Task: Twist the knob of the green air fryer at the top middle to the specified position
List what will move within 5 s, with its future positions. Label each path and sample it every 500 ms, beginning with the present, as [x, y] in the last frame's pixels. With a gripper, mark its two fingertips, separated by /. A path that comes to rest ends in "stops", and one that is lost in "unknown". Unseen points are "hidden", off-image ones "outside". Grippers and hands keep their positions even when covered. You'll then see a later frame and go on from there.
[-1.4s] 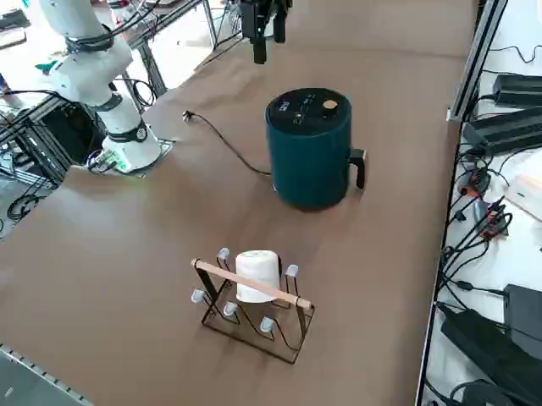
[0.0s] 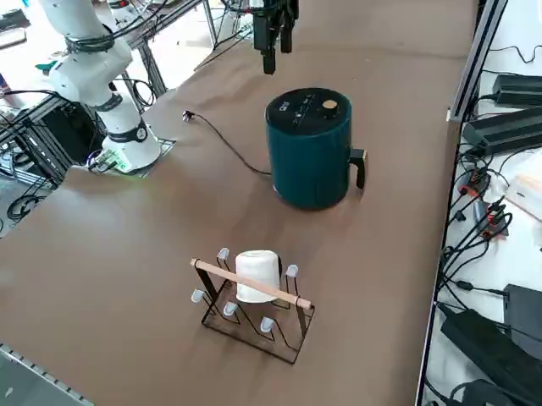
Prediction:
gripper: [270, 73]/[287, 53] [296, 96]/[309, 75] [309, 110]/[319, 90] [318, 116]/[327, 96] [320, 118]/[328, 100] [322, 116]/[330, 99] [323, 117]/[330, 100] [327, 117]/[334, 100] [328, 116]/[334, 102] stops

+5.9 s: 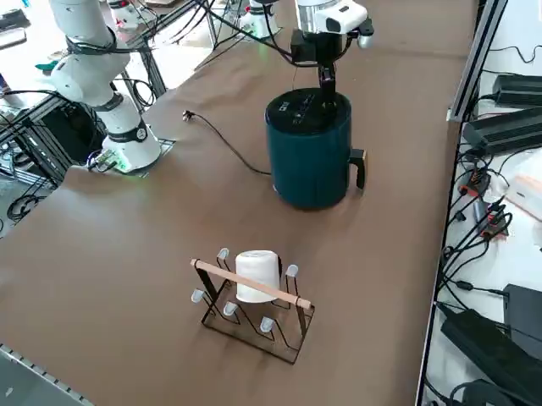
gripper: [331, 115]/[330, 105] [333, 114]/[327, 106] [334, 114]/[326, 106] [335, 114]/[325, 106] [335, 117]/[322, 106] [337, 118]/[318, 103] [327, 102]/[313, 84] [302, 72]/[306, 53] [282, 48]/[302, 29] [265, 41]/[291, 22] [248, 45]/[275, 27]

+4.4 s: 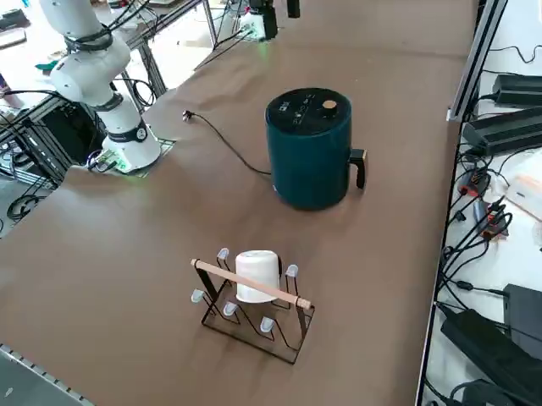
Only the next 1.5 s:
gripper: [271, 37]/[294, 19] [248, 47]/[276, 29] [247, 40]/[273, 21] [249, 43]/[274, 25]

